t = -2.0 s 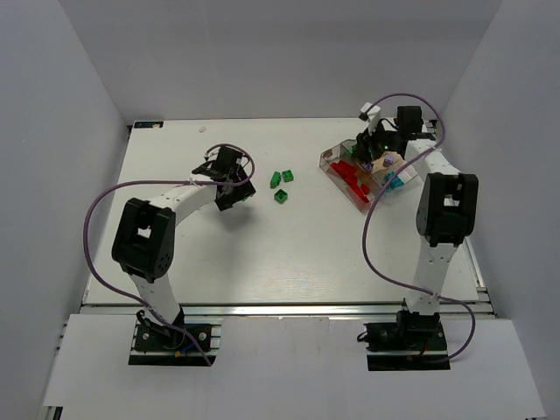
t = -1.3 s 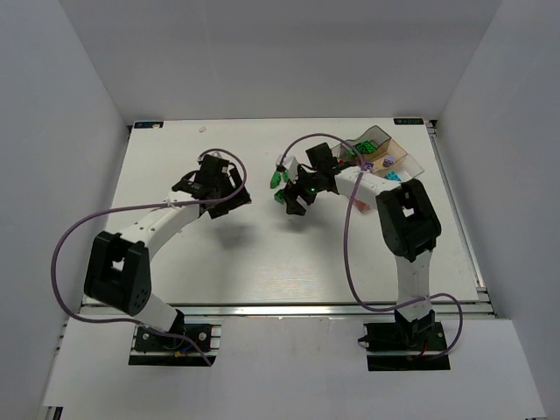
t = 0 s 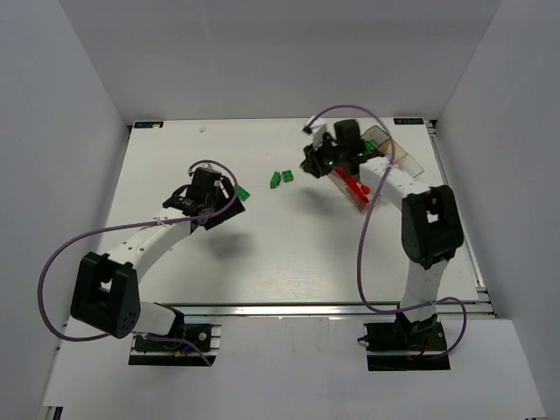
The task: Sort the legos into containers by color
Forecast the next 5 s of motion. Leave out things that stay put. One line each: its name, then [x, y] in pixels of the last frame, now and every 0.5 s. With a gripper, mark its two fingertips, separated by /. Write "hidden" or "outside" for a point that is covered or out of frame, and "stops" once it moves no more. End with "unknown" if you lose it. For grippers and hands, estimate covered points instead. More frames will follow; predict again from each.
square green lego brick: [306, 165] [357, 143] [359, 143] [359, 144] [359, 144] [359, 144] [359, 144] hidden [359, 144] stops
long green lego brick: [241, 192] [241, 192] hidden [241, 192] [240, 193] [238, 196] [239, 203] [267, 181] [278, 174] [280, 174] [285, 173]
robot's left gripper: [222, 220]/[243, 209] [228, 218]/[249, 207] [230, 212]/[251, 201] [223, 201]/[241, 189] [227, 195]/[242, 184] [226, 200]/[240, 193] [230, 202]/[239, 198] [261, 181]/[268, 174] [276, 177]/[281, 168] [277, 177]/[282, 168] [275, 182]/[286, 162]
robot's right gripper: [305, 170]/[311, 164] [355, 143]/[364, 140] [357, 144]/[371, 139] [361, 132]/[380, 126] [356, 145]/[375, 139] [355, 146]/[374, 140] [347, 155]/[366, 145] [302, 180]/[307, 174] [279, 172]/[291, 167] [283, 176]/[287, 174] [287, 176]/[289, 175]

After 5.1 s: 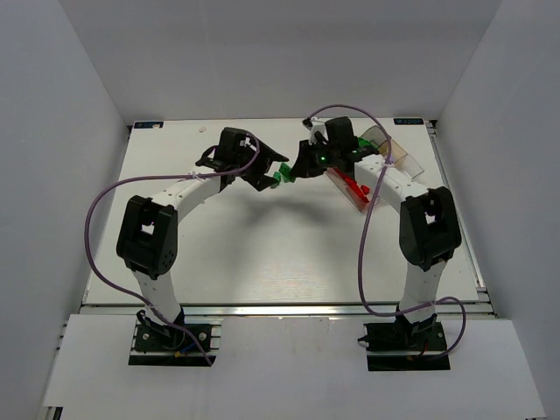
long green lego brick: [285, 172] [355, 139] hidden hidden [371, 144] [371, 144] hidden hidden hidden [371, 144] [371, 144]
chunky green lego brick: [275, 180] [275, 180] [275, 180] [275, 180] [275, 180] [275, 180] [275, 180] [275, 180] hidden [292, 182] [301, 196]
robot's left gripper: [276, 180]/[286, 160] [276, 173]/[279, 169] [269, 181]/[279, 172] [268, 185]/[278, 176] [269, 184]/[280, 174] [264, 174]/[279, 167] [265, 180]/[281, 178] [269, 186]/[276, 186] [274, 186]/[277, 186] [292, 189]/[293, 189] [298, 192]/[299, 192]
robot's right gripper: [291, 174]/[293, 173] [356, 144]/[359, 143] [382, 137]/[385, 136] [380, 134]/[383, 134] [372, 137]/[381, 136] [356, 143]/[365, 136] [353, 148]/[361, 140] [352, 149]/[361, 140] [348, 159]/[355, 151] [323, 177]/[328, 170] [313, 177]/[322, 185]

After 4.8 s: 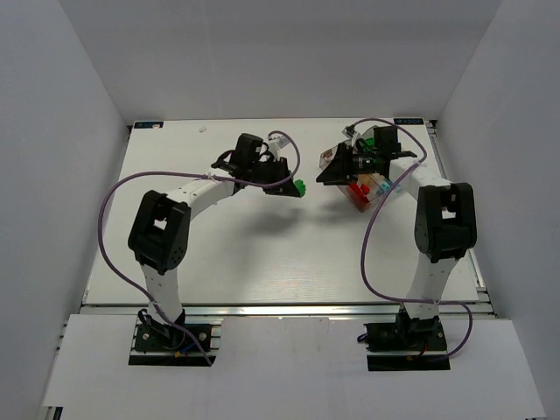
chunky green lego brick: [299, 188] [304, 214] [310, 238] [313, 248] [313, 248] [313, 245] [313, 245] [314, 206] [367, 129] hidden [376, 142]
robot's left gripper: [297, 194]/[299, 194] [300, 192]/[302, 193] [296, 200]/[299, 200] [270, 217]/[287, 217] [263, 225]/[280, 223] [260, 222]/[278, 220] [258, 221]/[276, 219] [257, 220]/[276, 218] [262, 212]/[281, 208] [266, 209]/[284, 205] [275, 186]/[294, 182]
robot's right gripper: [316, 179]/[323, 183] [307, 186]/[315, 199] [306, 178]/[317, 183] [328, 240]/[324, 219] [316, 260]/[312, 235] [311, 249]/[309, 238] [314, 253]/[312, 238] [312, 227]/[314, 218] [365, 126]/[373, 123] [372, 137]/[381, 134] [374, 133]/[389, 129]

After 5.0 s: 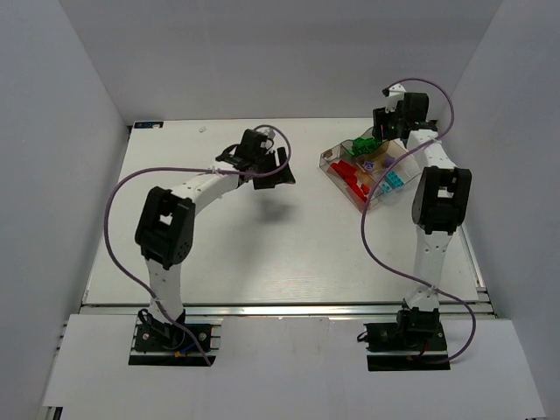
small green lego brick: hidden hidden hidden hidden [288, 182] [301, 179] [312, 169] [315, 167] stops
robot's left gripper: [275, 186]/[294, 182] [270, 180]/[290, 179] [276, 179]/[297, 180] [279, 172]/[297, 172] [280, 177]/[290, 177] [304, 176]/[312, 174] [316, 169]/[319, 163] [320, 162]/[321, 155] [321, 166]/[322, 159] stops
robot's right gripper: [374, 133]/[389, 129] [362, 142]/[382, 131] [358, 157]/[376, 147] [359, 159]/[377, 150] [359, 160]/[378, 150] [343, 182]/[352, 175] [326, 187]/[334, 177] [322, 190]/[329, 169] [313, 184]/[319, 161] [310, 176]/[314, 164] [311, 172]/[314, 163]

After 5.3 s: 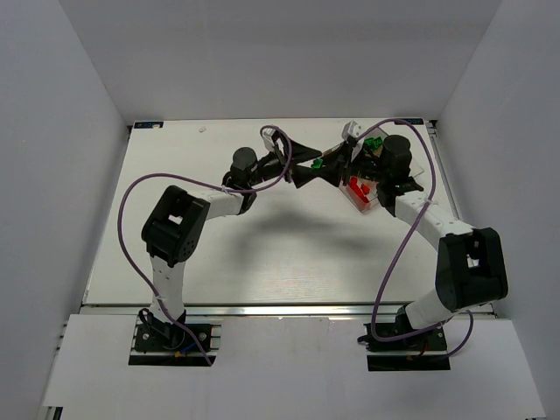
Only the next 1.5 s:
small green lego brick: [318, 164] [350, 145] [368, 143] [368, 144]
robot's left gripper: [320, 171]/[320, 153] [278, 173]/[286, 156] [264, 194]/[276, 178] [257, 195]/[272, 181]
robot's right gripper: [312, 170]/[316, 161] [355, 136]/[364, 132] [372, 140]/[381, 137] [369, 143]/[389, 136]

